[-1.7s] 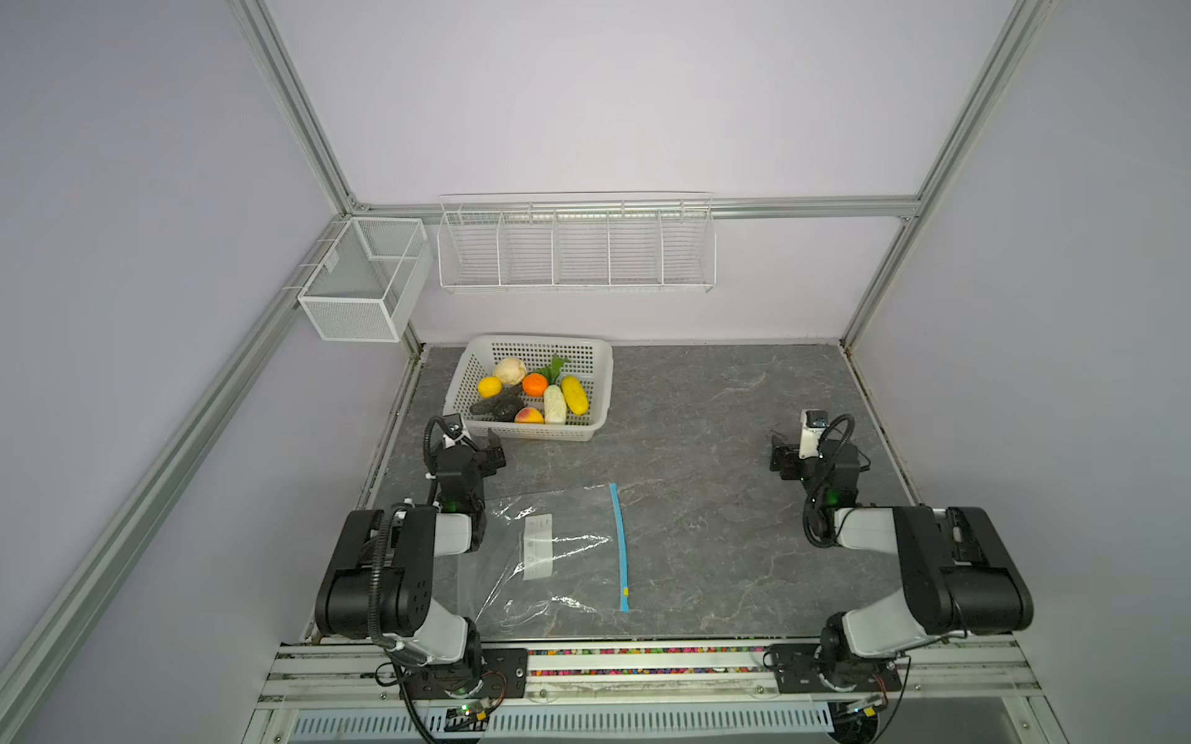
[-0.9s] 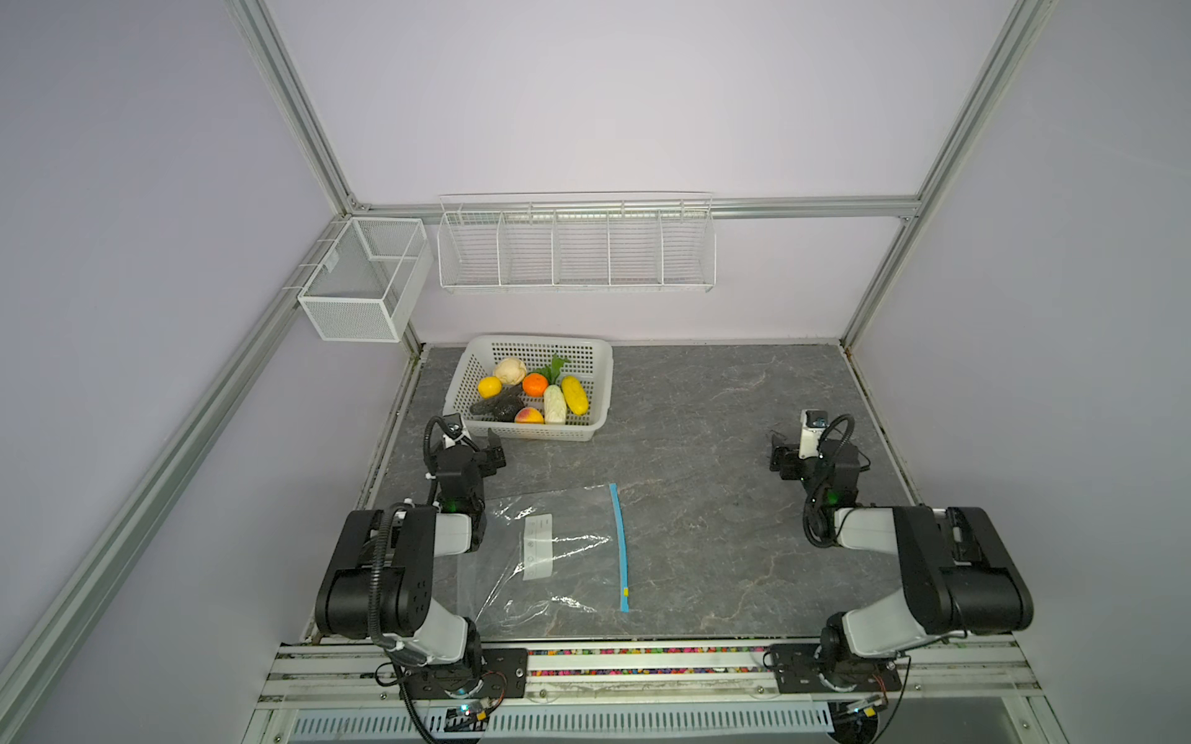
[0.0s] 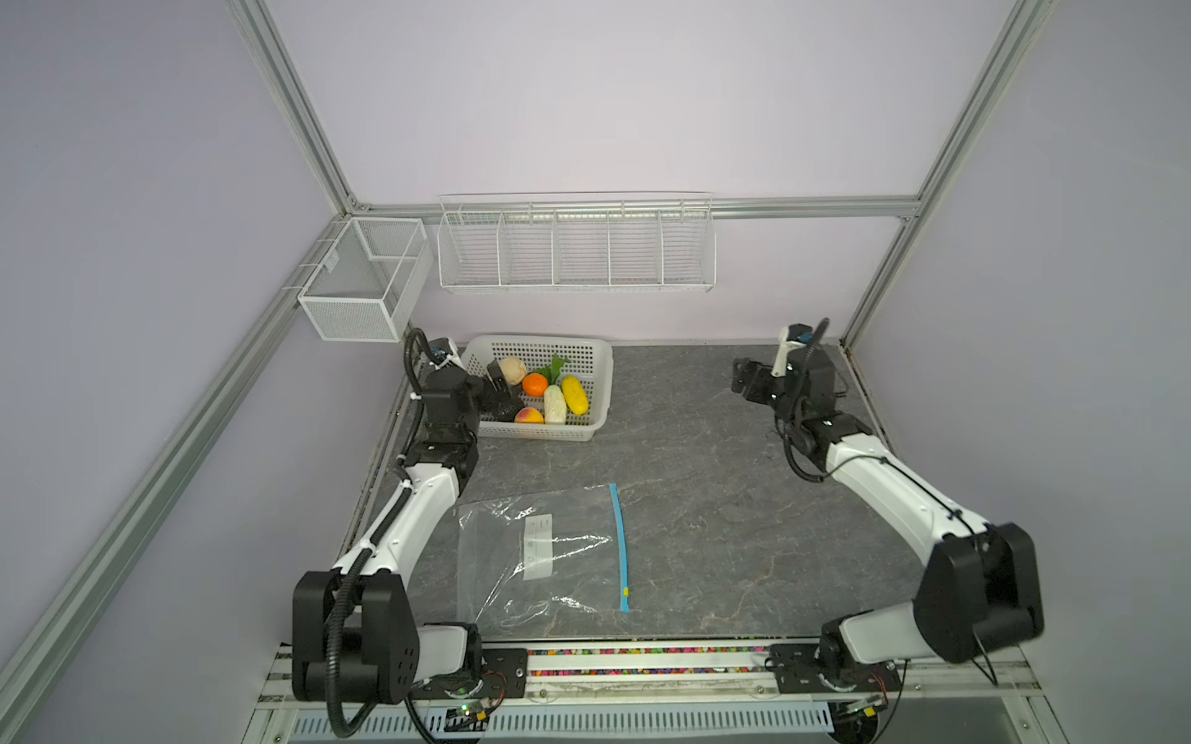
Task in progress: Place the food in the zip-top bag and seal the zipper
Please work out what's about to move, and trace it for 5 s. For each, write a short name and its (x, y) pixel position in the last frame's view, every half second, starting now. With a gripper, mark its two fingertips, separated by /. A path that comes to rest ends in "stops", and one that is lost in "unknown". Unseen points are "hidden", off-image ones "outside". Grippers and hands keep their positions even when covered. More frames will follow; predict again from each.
white plastic basket of produce: (530, 387) (544, 389) (558, 392) (571, 394) (583, 394) (592, 392) (601, 389) (610, 385) stops
orange: (534, 385) (546, 387) (559, 390) (571, 392) (584, 396) (590, 394) (601, 390) (612, 387) stops
round yellow fruit: hidden hidden hidden (525, 398) (536, 402) (542, 402) (552, 396) (563, 389) stops
left gripper: (497, 365)/(519, 402) (489, 366)/(507, 398) (482, 367)/(496, 394) (474, 368)/(484, 391) (523, 368)/(535, 388) (542, 374)/(553, 392) (551, 368)/(561, 387) (560, 363)/(570, 382) (560, 402)/(571, 422) (555, 470)/(566, 492) (556, 510)/(568, 532)
right gripper: (733, 387)/(737, 363) (702, 396)/(705, 371) (671, 404)/(672, 380) (640, 413)/(640, 389) (651, 412)/(652, 391) (646, 409)/(648, 387) (650, 411)/(652, 388) (655, 412)/(657, 390) (662, 452)/(656, 430) (669, 517)/(652, 496) (642, 549)/(625, 538)

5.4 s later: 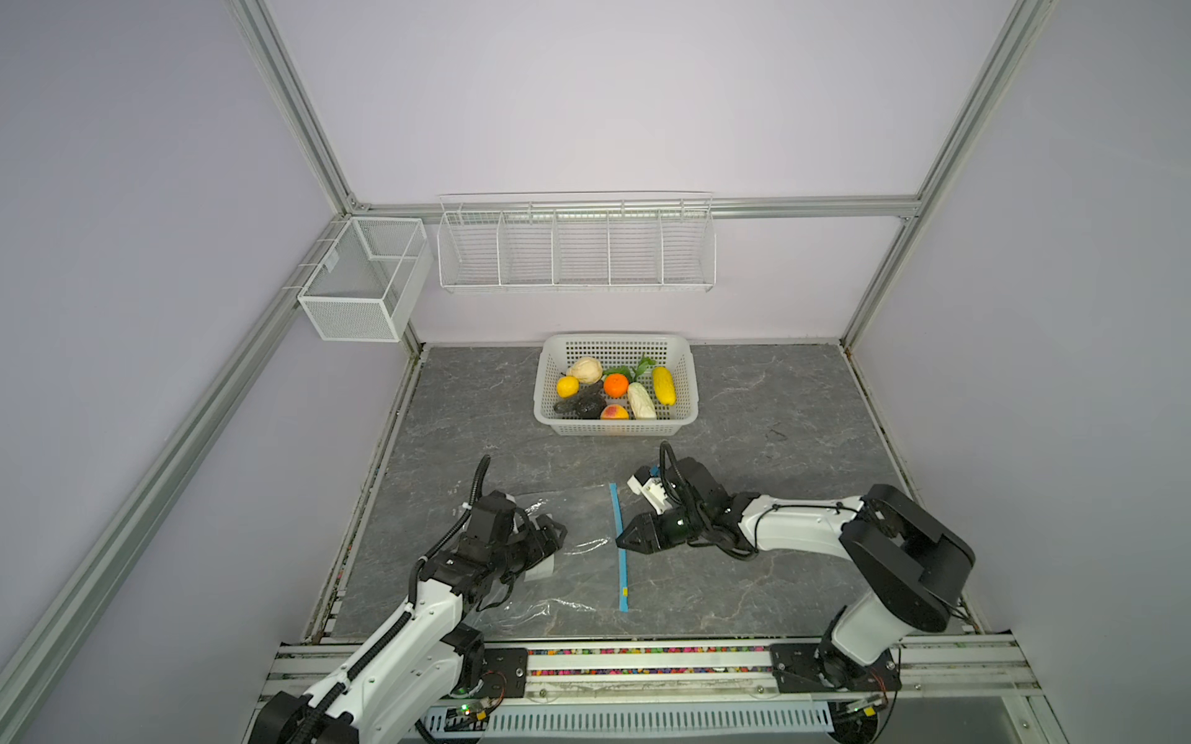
clear bag with blue zipper: (542, 556) (542, 556) (541, 554) (535, 536) (528, 526) (530, 525) (530, 523) stops
left gripper: (551, 519)/(564, 539) (547, 521)/(560, 541) (549, 515)/(561, 536) (562, 479)/(569, 498) (577, 474)/(583, 495) (584, 481)/(587, 501) (586, 489)/(587, 504) (582, 497)/(584, 503) (576, 493)/(577, 499) stops
right gripper: (629, 551)/(616, 541) (624, 552)/(613, 545) (611, 547)/(607, 541) (598, 520)/(594, 514) (586, 511)/(584, 506) (584, 511)/(582, 506) (582, 511)/(580, 506) (582, 515)/(578, 505) (606, 514)/(594, 496) (619, 506)/(606, 488) (620, 501)/(609, 482)

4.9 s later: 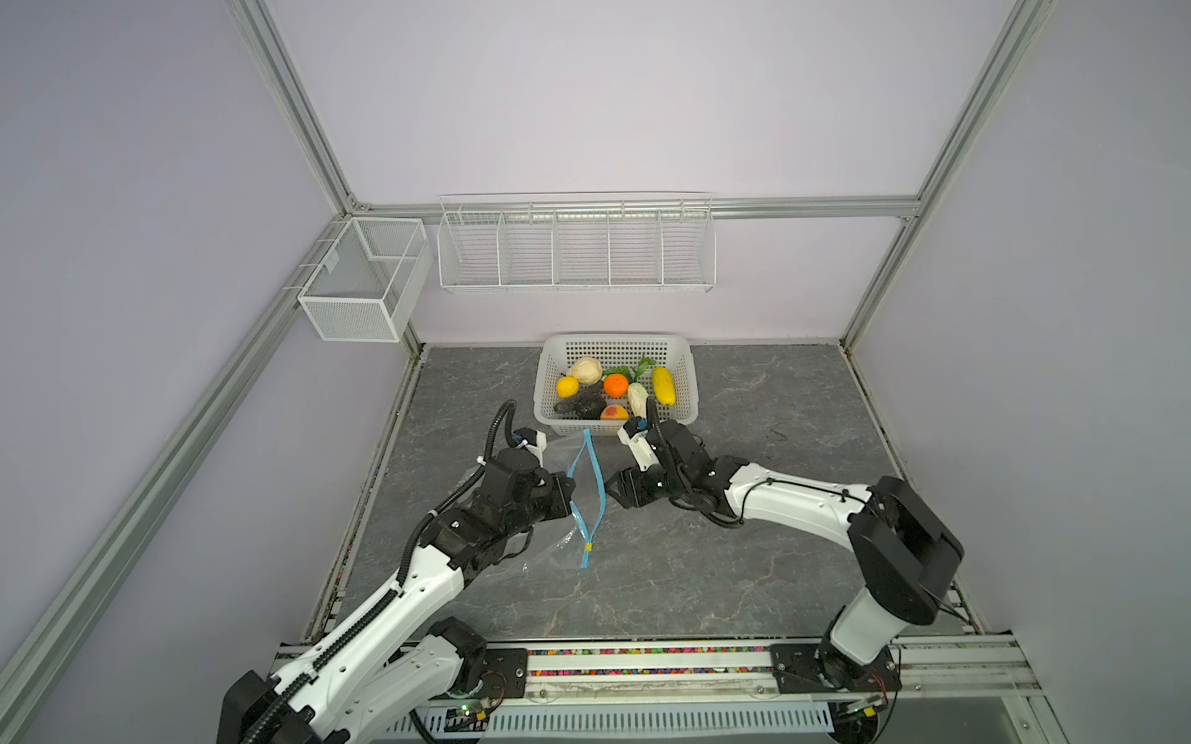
white plastic basket of produce: (616, 383) (616, 383) (616, 383) (616, 383) (616, 383) (616, 383) (625, 388) (643, 400) (658, 412) (666, 418) (666, 418)
orange: (616, 385) (616, 385) (616, 385) (616, 385) (616, 385) (616, 385) (624, 390) (637, 402) (650, 414) stops
round yellow fruit: (568, 387) (568, 387) (568, 387) (568, 387) (568, 387) (568, 387) (574, 393) (589, 408) (602, 419) stops
right gripper: (618, 502)/(607, 484) (625, 497)/(614, 478) (605, 495)/(592, 478) (610, 475)/(603, 461) (632, 422)/(626, 400) (652, 411)/(653, 396) (664, 414)/(667, 402) (686, 426)/(688, 415) (699, 439)/(702, 427) (701, 446)/(700, 430) (671, 430)/(664, 407)

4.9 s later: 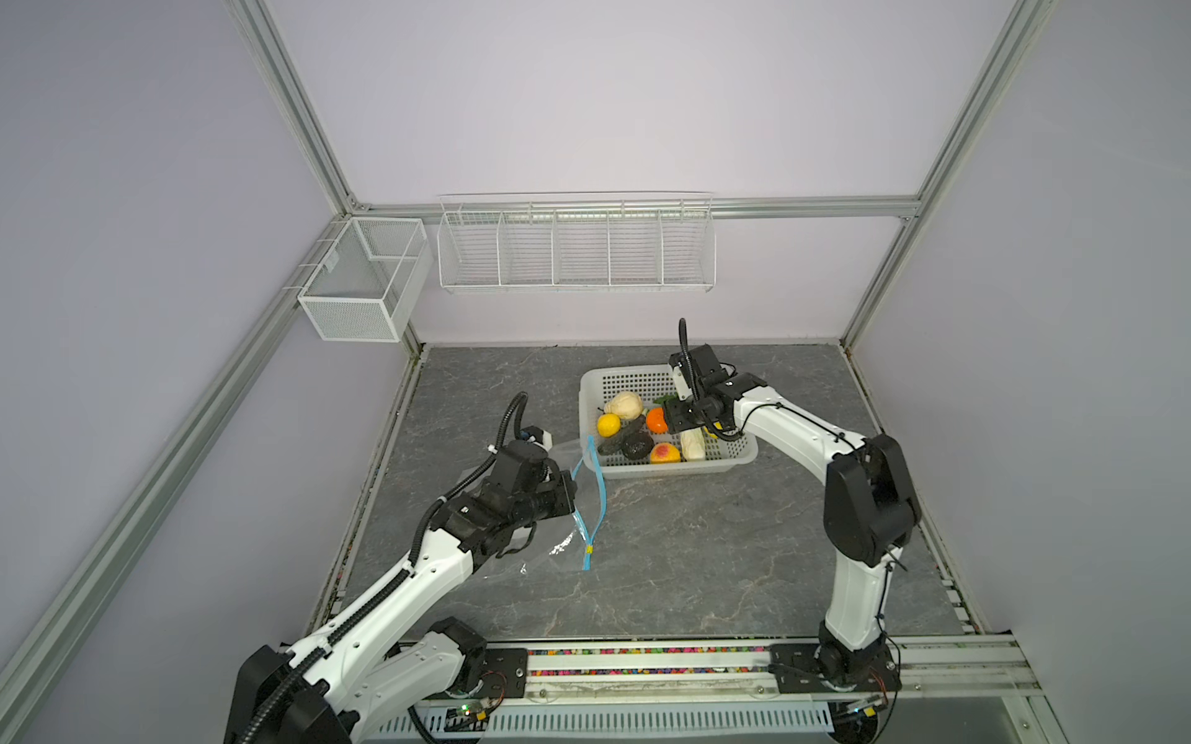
orange: (657, 420) (657, 420) (657, 420) (657, 420) hidden (622, 458) (600, 474) (584, 496) (560, 509) (555, 513) (562, 498)
left gripper: (573, 487)/(575, 493) (576, 486)/(578, 491) (577, 485)/(579, 491) (577, 485)/(579, 490) (579, 482)/(581, 487) (581, 478)/(583, 484) (582, 475)/(584, 480) (584, 471)/(586, 477) (581, 475)/(583, 481) (581, 476)/(583, 482) (581, 461)/(583, 467)
right gripper: (674, 430)/(666, 407) (655, 430)/(651, 407) (650, 430)/(648, 409) (652, 425)/(649, 405) (648, 441)/(640, 419) (621, 475)/(614, 453) (597, 489)/(594, 468) (598, 497)/(586, 477) (601, 498)/(587, 480) (620, 487)/(605, 467) (620, 491)/(607, 474)

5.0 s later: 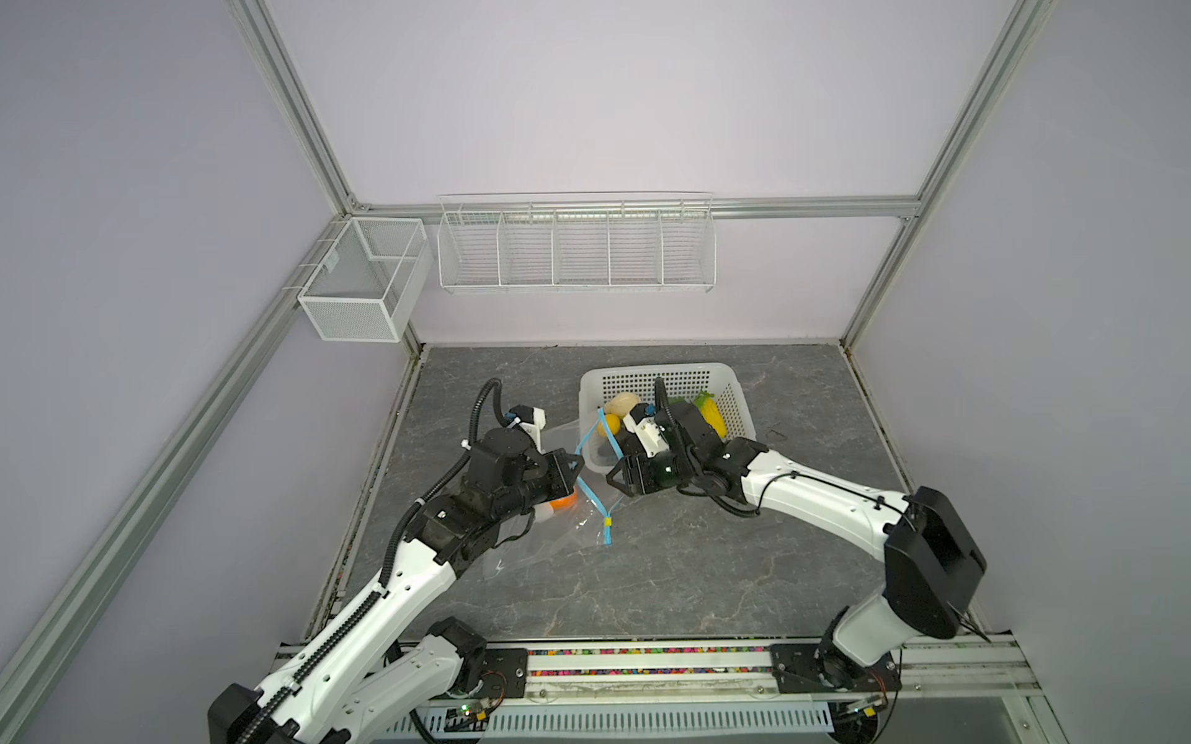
orange: (562, 498) (549, 502) (539, 501) (529, 504) (519, 513) (510, 523) stops
right gripper: (620, 491)/(607, 474) (607, 472)/(603, 465) (599, 469)/(595, 463) (599, 466)/(594, 459) (613, 465)/(606, 452) (627, 464)/(617, 445) (627, 457)/(616, 436) (618, 446)/(608, 425) (609, 437)/(601, 417) stops

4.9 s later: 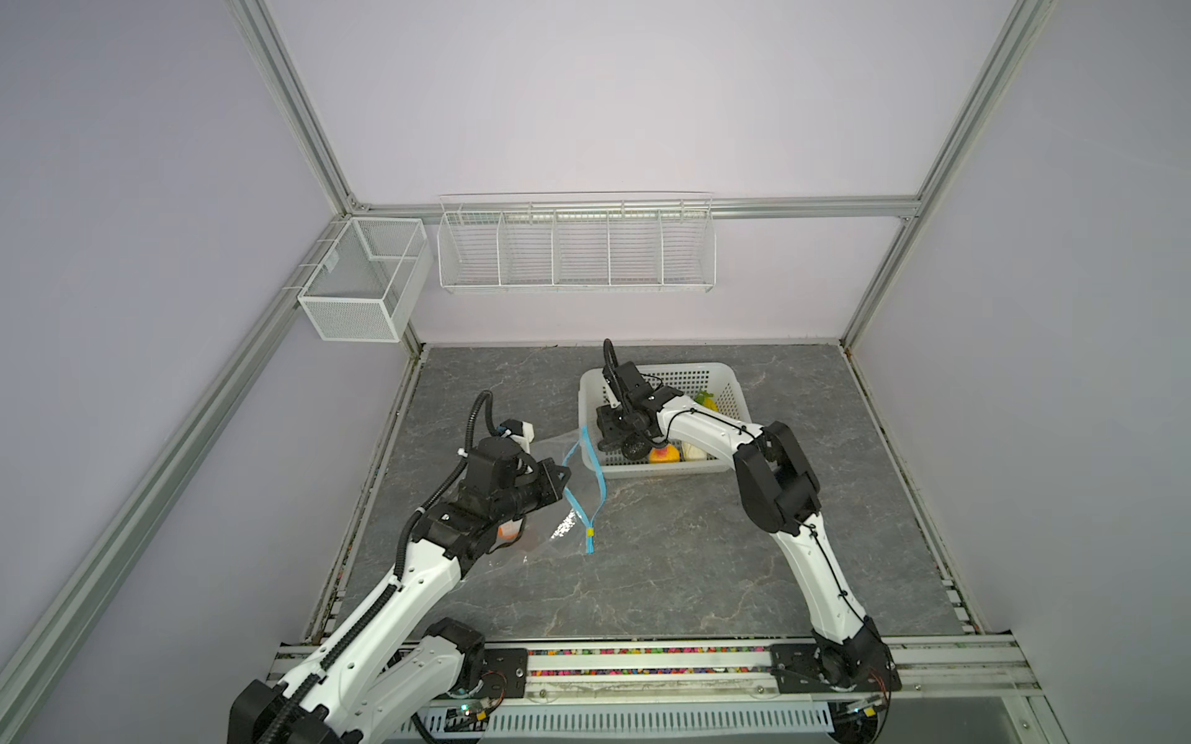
round yellow fruit: hidden hidden (627, 433) (613, 448) (595, 467) (550, 501) (516, 523) stops
right gripper: (605, 437)/(601, 417) (616, 442)/(611, 422) (627, 447)/(621, 427) (613, 463)/(609, 443) (594, 482)/(590, 463) (592, 493)/(581, 474) (612, 478)/(598, 459) (639, 457)/(628, 438) (661, 445)/(656, 425) (672, 445)/(680, 431) (680, 445)/(700, 436)

